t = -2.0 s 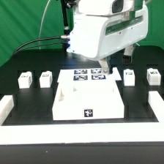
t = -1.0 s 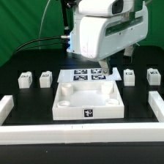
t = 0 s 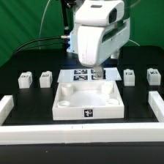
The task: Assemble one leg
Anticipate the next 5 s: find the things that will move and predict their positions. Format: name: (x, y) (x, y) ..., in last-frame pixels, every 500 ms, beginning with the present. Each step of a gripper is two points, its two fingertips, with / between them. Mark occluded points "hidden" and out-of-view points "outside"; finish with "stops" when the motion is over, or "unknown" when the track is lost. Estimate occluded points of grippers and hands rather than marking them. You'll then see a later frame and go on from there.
white square tabletop: (88, 100) (88, 100) (88, 100) (88, 100) (88, 100) (88, 100) (88, 100) (88, 100) (89, 100) (90, 101) (93, 102)
robot gripper: (101, 79)/(114, 65) (93, 77)/(106, 64) (94, 76)/(101, 63) (95, 77)/(97, 64) (93, 82)/(93, 68) (92, 88)/(92, 75) (93, 93)/(92, 79) (93, 90)/(92, 84) (93, 89)/(93, 86) (95, 89)/(94, 86) (98, 91)/(97, 87)

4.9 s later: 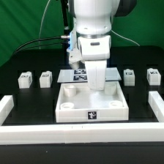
white square tabletop: (91, 102) (103, 105) (117, 108) (120, 109) stops
robot gripper: (96, 90)/(96, 87) (107, 93)/(106, 90) (121, 95)/(120, 92) (124, 96)/(122, 93) (122, 100)/(119, 88) (122, 101)/(119, 86) (117, 88)/(115, 74) (113, 80)/(116, 67) (107, 78)/(123, 66) (107, 74)/(135, 68) (125, 71)/(155, 67)

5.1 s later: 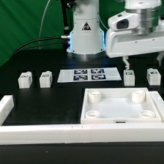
white table leg with tags: (154, 77) (154, 77) (154, 77) (154, 77) (154, 77) (154, 77) (154, 77) (153, 77) (152, 77) (148, 64) (144, 53)
robot gripper: (129, 70)/(159, 66) (139, 69)/(163, 65) (134, 70)/(163, 66) (135, 70)/(163, 67) (139, 71)/(163, 68) (140, 75)/(163, 72) (140, 78)/(163, 76) (143, 79)/(162, 77) (147, 79)/(158, 78) (143, 65)/(155, 64) (139, 55)/(152, 54)

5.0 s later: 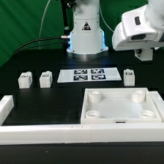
white table leg with tags: (144, 53) (145, 53) (146, 52) (146, 52) (146, 51) (148, 60) (150, 70) (135, 75) (142, 83) (148, 92) (150, 95)
robot gripper: (139, 55)/(152, 54) (140, 52)/(153, 51) (140, 49)/(154, 47) (139, 47)/(155, 45) (139, 47)/(155, 45) (140, 55)/(157, 53) (141, 65)/(160, 62) (126, 69)/(145, 66) (132, 76)/(152, 72) (137, 85)/(157, 81) (140, 88)/(159, 84)

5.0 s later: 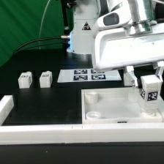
white table leg with tags: (150, 95) (149, 98) (147, 97) (147, 97) (147, 97) (147, 97) (147, 97) (147, 97) (147, 97) (148, 97) (149, 97)
robot gripper: (140, 88)/(159, 84) (139, 91)/(158, 87) (137, 91)/(157, 87) (132, 89)/(160, 84) (128, 88)/(163, 81) (128, 89)/(163, 82) (126, 90)/(160, 81) (129, 88)/(161, 79) (132, 90)/(163, 81) (136, 91)/(161, 83) (140, 89)/(157, 86)

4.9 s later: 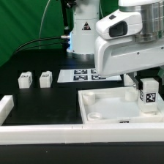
white square tabletop: (118, 108) (120, 108) (121, 108) stops
robot gripper: (140, 89)/(156, 85) (139, 89)/(159, 88) (141, 87)/(156, 90) (143, 85)/(155, 93) (140, 84)/(159, 95) (135, 88)/(163, 93) (133, 91)/(163, 88) (133, 94)/(163, 86) (138, 93)/(160, 87) (139, 91)/(157, 90) (137, 90)/(157, 92)

